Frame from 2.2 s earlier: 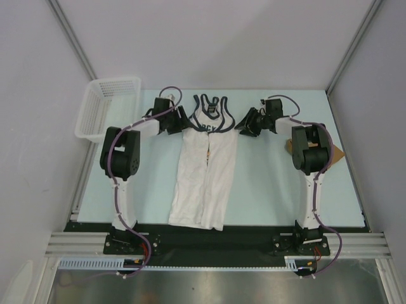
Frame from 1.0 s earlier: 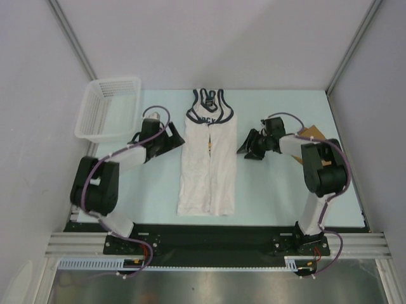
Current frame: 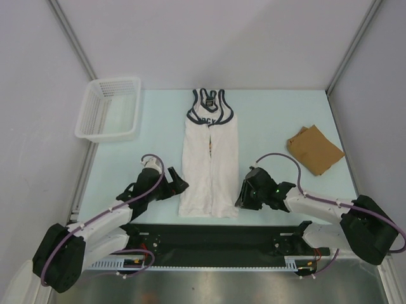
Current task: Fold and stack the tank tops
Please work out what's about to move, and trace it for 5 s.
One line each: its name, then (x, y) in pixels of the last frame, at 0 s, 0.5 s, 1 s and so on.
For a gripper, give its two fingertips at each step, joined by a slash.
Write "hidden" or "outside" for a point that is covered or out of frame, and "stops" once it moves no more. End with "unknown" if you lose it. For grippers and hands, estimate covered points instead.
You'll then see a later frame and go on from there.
white tank top with navy trim: (210, 156) (210, 156) (210, 156) (211, 156) (212, 157) (211, 157) (209, 155) (210, 144) (210, 138) (209, 134) (210, 133)
robot's left gripper: (171, 191)/(187, 185) (175, 199)/(187, 194) (179, 214)/(189, 211) (177, 220)/(180, 219) (175, 216)/(186, 211) (183, 212)/(183, 212) (182, 204)/(182, 204) (181, 178)/(181, 178) (180, 150)/(180, 150) (183, 137)/(183, 137) (183, 131)/(183, 131)
robot's right gripper: (236, 205)/(241, 206) (234, 211)/(241, 213) (233, 214)/(239, 216) (240, 218)/(240, 218) (243, 219)/(243, 219) (243, 218)/(243, 218) (236, 198)/(236, 198) (236, 172)/(236, 172) (233, 146)/(233, 146) (235, 136)/(235, 136) (236, 127)/(236, 127)

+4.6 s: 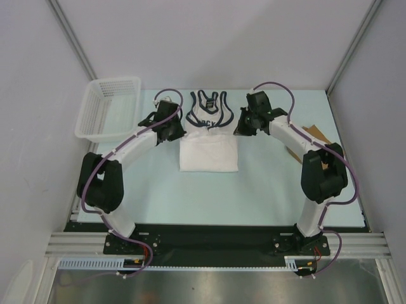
white tank top with navy trim: (209, 134) (210, 132) (210, 132) (210, 132) (210, 132) (210, 132) (210, 132) (210, 132) (211, 134) (212, 139) (213, 145)
robot's left gripper: (182, 134)/(182, 134) (184, 131)/(184, 131) (173, 137)/(188, 131) (172, 163)/(187, 159) (176, 158)/(190, 154) (178, 160)/(191, 156) (179, 163)/(189, 161) (180, 169)/(186, 167) (185, 170)/(185, 170) (188, 173)/(188, 173) (184, 193)/(184, 193)
robot's right gripper: (235, 133)/(235, 133) (236, 128)/(236, 128) (238, 140)/(248, 143) (232, 158)/(243, 161) (230, 160)/(237, 162) (232, 166)/(238, 167) (237, 168)/(237, 168) (237, 168)/(237, 168) (239, 168)/(239, 168) (241, 171)/(241, 171) (245, 191)/(245, 191)

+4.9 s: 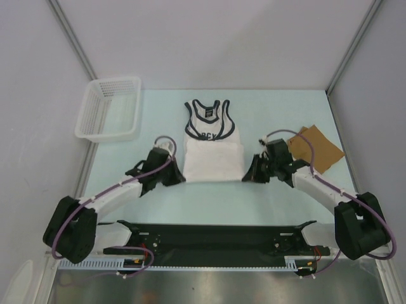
white tank top with navy trim: (213, 144) (213, 157) (211, 155) (213, 159) (215, 166) (213, 154) (214, 149) (213, 145) (212, 140) stops
robot's left gripper: (185, 178)/(185, 178) (184, 197)/(184, 197) (181, 195)/(181, 195) (186, 198)/(186, 198) (191, 207)/(191, 207) (185, 168)/(185, 168) (184, 145)/(184, 145) (182, 131)/(182, 131) (180, 122)/(180, 122) (178, 125)/(185, 121) (174, 115)/(186, 110)
robot's right gripper: (243, 179)/(243, 179) (245, 195)/(245, 195) (243, 182)/(243, 182) (249, 187)/(249, 187) (252, 194)/(252, 194) (246, 156)/(246, 156) (243, 127)/(243, 127) (238, 116)/(238, 116) (234, 111)/(234, 111) (228, 113)/(232, 116) (232, 114)/(237, 117)

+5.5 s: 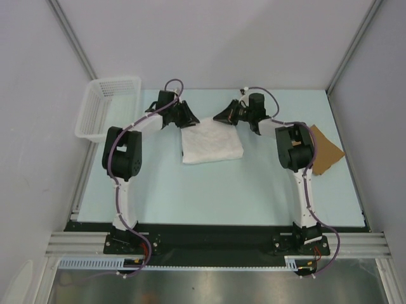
white tank top with navy trim: (211, 140) (211, 140) (211, 140) (211, 140) (211, 140) (210, 141) (210, 141) (211, 141) (217, 144) (229, 151) (233, 153)
robot's left gripper: (195, 124)/(198, 122) (184, 122)/(189, 118) (179, 117)/(186, 113) (193, 133)/(200, 130) (204, 145)/(210, 142) (196, 163)/(199, 160) (181, 159)/(189, 154) (171, 148)/(183, 142) (186, 148)/(188, 147) (197, 152)/(211, 149) (235, 114)/(251, 116)
robot's right gripper: (214, 118)/(214, 118) (226, 123)/(226, 123) (211, 126)/(211, 126) (209, 160)/(209, 160) (217, 150)/(217, 150) (225, 155)/(225, 155) (235, 148)/(238, 152) (233, 127)/(244, 130) (237, 141)/(238, 141) (258, 156)/(268, 159) (311, 152)/(322, 165)

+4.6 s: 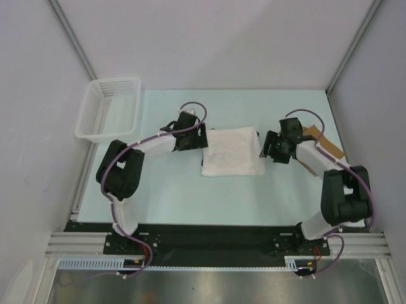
folded brown tank top: (315, 149) (315, 149) (315, 149) (315, 149) (314, 149) (303, 150) (294, 151) stops
robot's left gripper: (191, 147)/(208, 145) (257, 120)/(271, 122) (277, 140)/(290, 141) (282, 137)/(295, 137) (289, 148)/(289, 148) (276, 151)/(276, 151) (272, 152)/(285, 151) (266, 131)/(283, 130) (264, 145)/(279, 144) (271, 145)/(280, 145) (276, 145)/(276, 145)
robot's right gripper: (261, 155)/(274, 160) (325, 157)/(335, 173) (322, 163)/(328, 179) (321, 163)/(327, 177) (323, 164)/(328, 177) (323, 164)/(328, 177) (317, 160)/(324, 175) (310, 158)/(317, 169) (313, 159)/(318, 167) (313, 158)/(317, 165) (310, 158)/(311, 159)

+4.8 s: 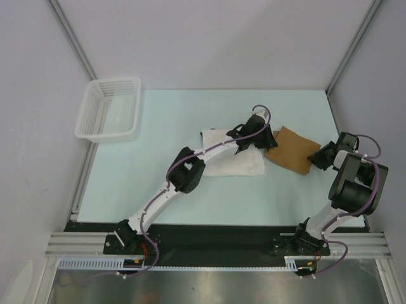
folded brown tank top: (292, 151) (292, 149) (291, 143) (289, 145) (287, 145) (284, 143) (276, 141) (259, 138) (242, 141) (232, 148) (232, 149)
robot's left gripper: (274, 146)/(277, 145) (277, 144)/(277, 144) (281, 133)/(281, 133) (282, 135)/(282, 135) (280, 138)/(280, 138) (277, 134)/(277, 134) (280, 131)/(280, 131) (258, 128)/(258, 128) (231, 134)/(231, 134) (213, 150)/(214, 150) (200, 149)/(215, 147)
robot's right gripper: (309, 157)/(311, 160) (310, 157)/(310, 157) (310, 151)/(310, 151) (303, 153)/(310, 161) (300, 153)/(300, 153) (294, 148)/(294, 148) (287, 146)/(287, 146) (272, 142)/(272, 142) (257, 138)/(257, 138) (249, 144)/(249, 144) (248, 143)/(262, 150)

